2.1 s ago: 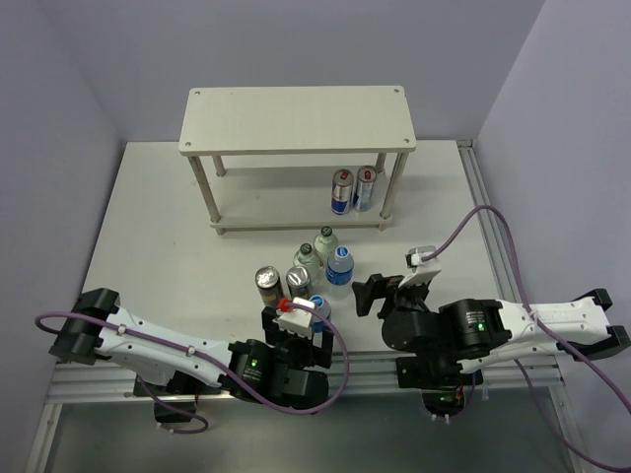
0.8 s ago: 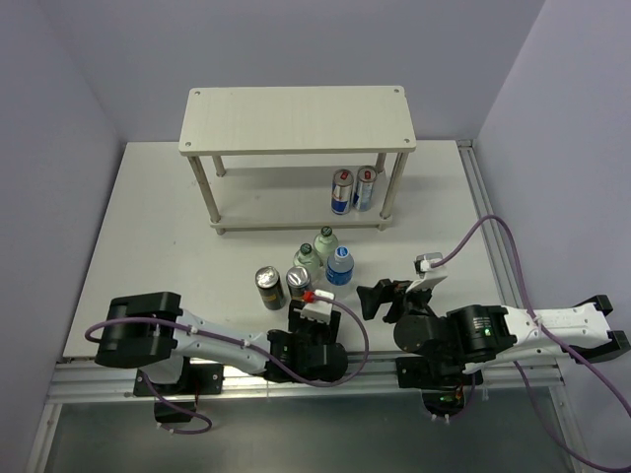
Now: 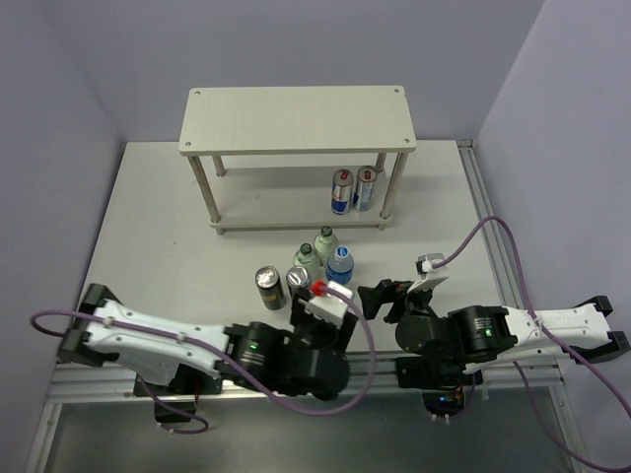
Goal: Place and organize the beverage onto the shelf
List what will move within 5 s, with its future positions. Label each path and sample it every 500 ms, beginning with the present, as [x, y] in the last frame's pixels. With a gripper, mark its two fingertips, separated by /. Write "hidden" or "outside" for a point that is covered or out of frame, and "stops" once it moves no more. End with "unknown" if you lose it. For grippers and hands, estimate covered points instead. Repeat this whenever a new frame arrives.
blue-label water bottle: hidden [262, 239] hidden hidden hidden hidden hidden [239, 178] stops
robot's left gripper: [320, 297]/[348, 312] [235, 200]/[264, 203] [244, 219]/[268, 223] [230, 202]/[253, 201] [226, 195]/[249, 193] [227, 182]/[249, 178] [225, 182]/[257, 178] [224, 193]/[259, 189] [249, 208]/[287, 211] [312, 269]/[347, 288] [325, 273]/[358, 290]

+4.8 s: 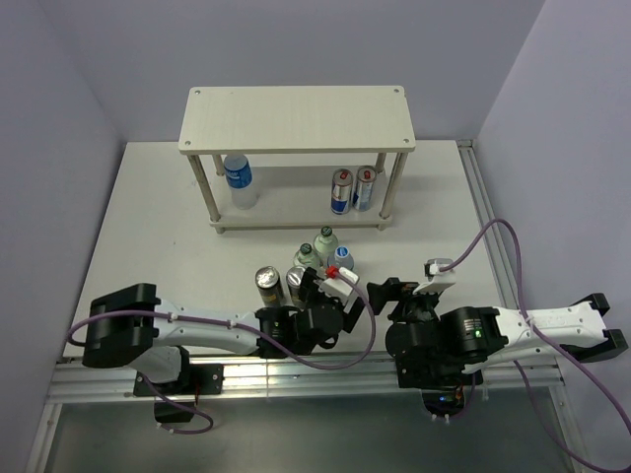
blue-label water bottle: [339, 272] hidden hidden [323, 234] [265, 201] hidden hidden hidden [266, 185] stops
robot's left gripper: [323, 280]/[355, 299] [327, 264]/[360, 278] [339, 265]/[357, 273] [320, 230]/[343, 241] [247, 187]/[272, 190] [250, 193]/[273, 195] [253, 195]/[273, 195] [254, 188]/[274, 187] [252, 184]/[277, 183] [248, 184]/[283, 182] [254, 213]/[293, 220]

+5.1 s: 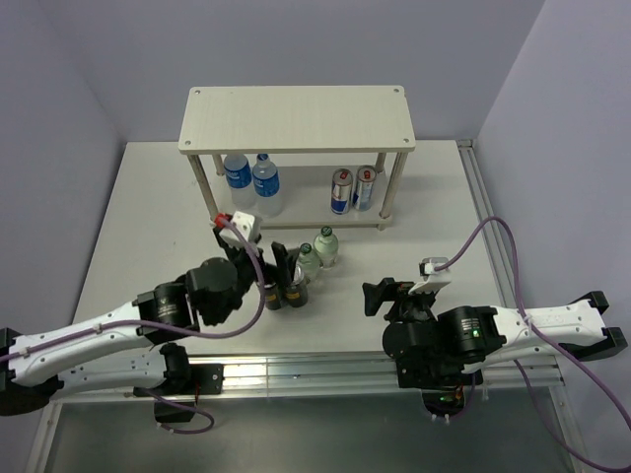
black and yellow can: [270, 288] [270, 288] [270, 288] [272, 287] hidden hidden hidden [221, 96] [213, 95] stops
robot's left gripper: [262, 237]/[299, 249] [261, 311]/[299, 324] [242, 310]/[279, 310] [247, 289]/[282, 288] [253, 278]/[278, 276] [241, 252]/[265, 251] [212, 132]/[243, 131] [205, 86]/[233, 88] [201, 88]/[228, 89] [199, 88]/[231, 88] [190, 102]/[232, 101]

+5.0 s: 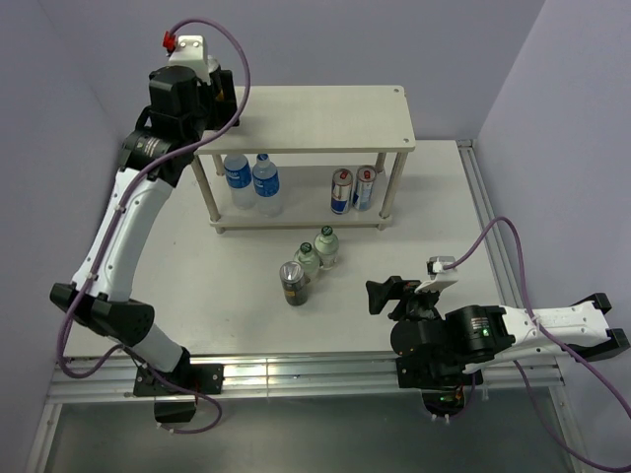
black and yellow can: [293, 284] [293, 284] [293, 284] hidden hidden hidden [267, 148] hidden hidden [247, 99] [247, 99]
robot's left gripper: [188, 103]/[231, 103] [202, 171]/[246, 173] [258, 267]/[289, 280] [272, 288]/[300, 301] [277, 280]/[307, 288] [283, 275]/[304, 281] [262, 150]/[292, 150] [252, 109]/[279, 110] [241, 100]/[268, 101] [237, 104]/[274, 104] [230, 115]/[268, 115]
robot's right gripper: [369, 282]/[401, 281] [368, 282]/[401, 282] [366, 283]/[399, 282] [366, 283]/[399, 282] [367, 283]/[400, 282] [367, 283]/[400, 282] [359, 288]/[392, 284] [356, 295]/[385, 287] [352, 298]/[381, 288] stops

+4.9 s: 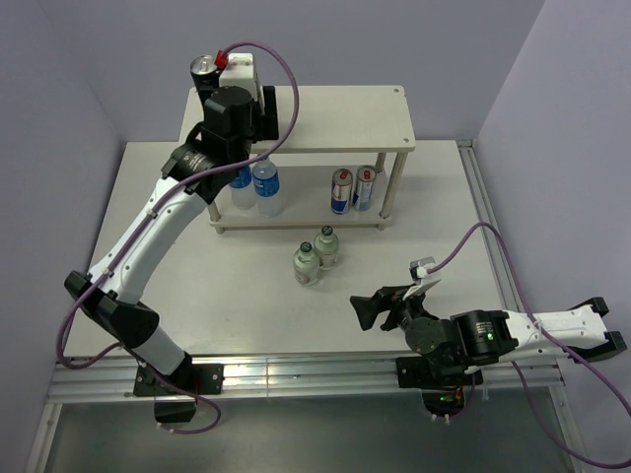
green-capped glass bottle: [307, 264] [307, 264] [307, 264] [306, 264] [301, 263] [284, 265] [271, 267] stops
green-capped glass bottle: [326, 247] [326, 247] [326, 247] [327, 246] [328, 245] [329, 244] [329, 244] [329, 244] [329, 244] [333, 245] [353, 224]
robot's left gripper: [231, 114]/[269, 114] [231, 145]/[276, 146] [264, 264]/[299, 275] [294, 271]/[327, 281] [296, 259]/[319, 263] [274, 263]/[297, 266] [259, 269]/[287, 270] [262, 265]/[288, 265] [261, 262]/[286, 261] [258, 258]/[282, 256] [260, 257]/[284, 255]
robot's right gripper: [351, 298]/[381, 288] [355, 294]/[385, 287] [360, 290]/[391, 286] [365, 288]/[395, 285] [366, 286]/[397, 285] [331, 279]/[366, 277] [314, 263]/[347, 261] [314, 255]/[346, 254] [312, 243]/[343, 243] [316, 240]/[340, 240] [330, 219]/[358, 219]

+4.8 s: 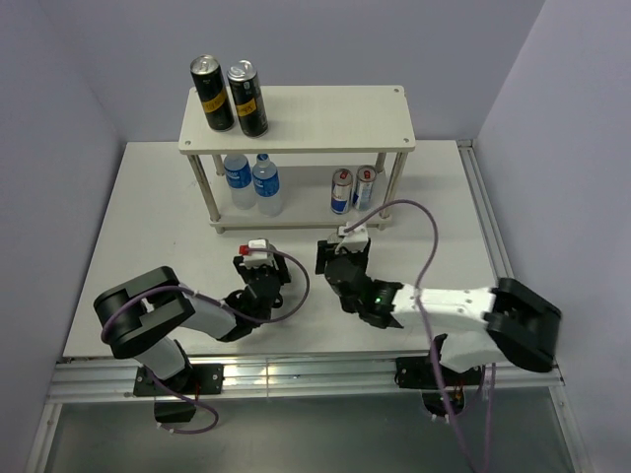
green-capped glass bottle: [267, 264] [273, 263] [281, 265] [285, 268] [285, 268] [286, 269] [286, 269] [286, 269] hidden hidden hidden
green-capped glass bottle: [339, 249] [378, 173] [378, 98] stops
robot's left gripper: [258, 258]/[283, 256] [265, 257]/[289, 255] [273, 258]/[298, 257] [278, 260]/[302, 260] [280, 261]/[304, 262] [281, 261]/[305, 262] [281, 261]/[305, 262] [281, 261]/[305, 262] [279, 263]/[304, 265] [278, 247]/[304, 254] [306, 149]/[339, 161]
robot's right gripper: [321, 245]/[348, 244] [351, 162]/[384, 164] [358, 95]/[393, 98] [357, 110]/[387, 112] [359, 99]/[389, 103] [361, 96]/[391, 102] [354, 113]/[391, 118] [351, 120]/[389, 124] [354, 151]/[393, 154] [370, 228]/[406, 227] [378, 245]/[412, 246]

